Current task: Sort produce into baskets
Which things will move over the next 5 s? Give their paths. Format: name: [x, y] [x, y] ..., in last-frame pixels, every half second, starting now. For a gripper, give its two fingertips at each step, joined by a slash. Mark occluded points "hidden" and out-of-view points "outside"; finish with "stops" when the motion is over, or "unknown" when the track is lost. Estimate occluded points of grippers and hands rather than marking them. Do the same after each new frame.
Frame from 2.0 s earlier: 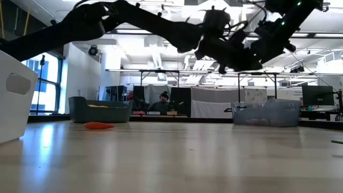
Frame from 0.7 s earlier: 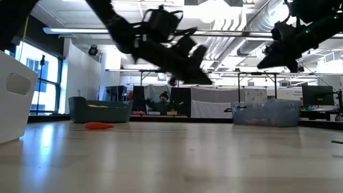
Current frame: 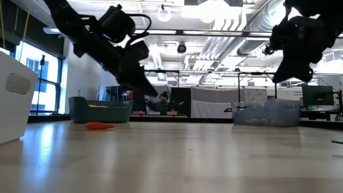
red chili pepper: [99, 126] [99, 126] [99, 126] [99, 126] [99, 126] [99, 126] [99, 126] [99, 126] [99, 126] [102, 126] [156, 92]
orange pepper with green stem: [339, 142] [339, 142] [339, 142] [310, 118] [281, 94] hidden hidden hidden hidden hidden hidden
robot's left gripper: [157, 96]/[157, 96] [142, 106]/[142, 106] [145, 103]/[145, 103] [147, 101]/[147, 101] [137, 111]/[137, 111] [137, 112]/[137, 112] [127, 115]/[127, 115] [120, 110]/[120, 109] [106, 116]/[104, 114] [95, 130]/[95, 130] [158, 99]/[158, 99]
robot's right gripper: [273, 83]/[273, 83] [299, 88]/[299, 88] [326, 91]/[323, 95] outside [302, 114]/[302, 114] [244, 94]/[244, 94] [247, 98]/[247, 98] [259, 120]/[259, 120] [245, 103]/[254, 103] [235, 71]/[242, 73] [252, 77]/[255, 79]

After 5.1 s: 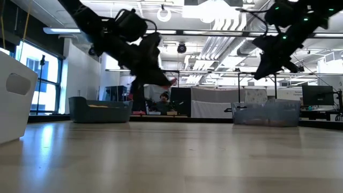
red chili pepper: [169, 84] [209, 74] [240, 75] [248, 85] [246, 90] [246, 93] hidden hidden hidden hidden hidden
robot's left gripper: [169, 88]/[169, 88] [214, 67]/[214, 67] [242, 75]/[242, 75] [250, 90]/[250, 90] [247, 92]/[247, 92] [247, 94]/[248, 93] [247, 93]/[251, 91] [256, 76]/[256, 76] [254, 83]/[254, 83] [222, 70]/[222, 70] [165, 72]/[165, 72]
robot's right gripper: [255, 79]/[256, 79] [260, 68]/[260, 68] [262, 64]/[262, 64] [261, 63]/[261, 63] [261, 63]/[261, 63] [261, 63]/[261, 63] [260, 62]/[260, 62] [257, 58]/[257, 58] [251, 61]/[251, 61] [263, 55]/[263, 55] [267, 58]/[267, 58]

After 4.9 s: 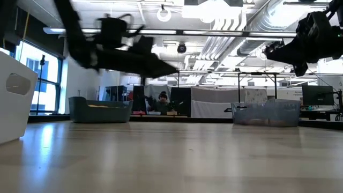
robot's left gripper: [180, 70]/[180, 70] [119, 69]/[119, 69] [106, 77]/[106, 77] [94, 58]/[94, 58] [95, 67]/[95, 67] [92, 51]/[92, 51] [92, 54]/[92, 54] stops
robot's right gripper: [267, 58]/[267, 58] [266, 59]/[266, 59] [269, 72]/[269, 72] [262, 55]/[262, 55] [261, 62]/[261, 62] stops

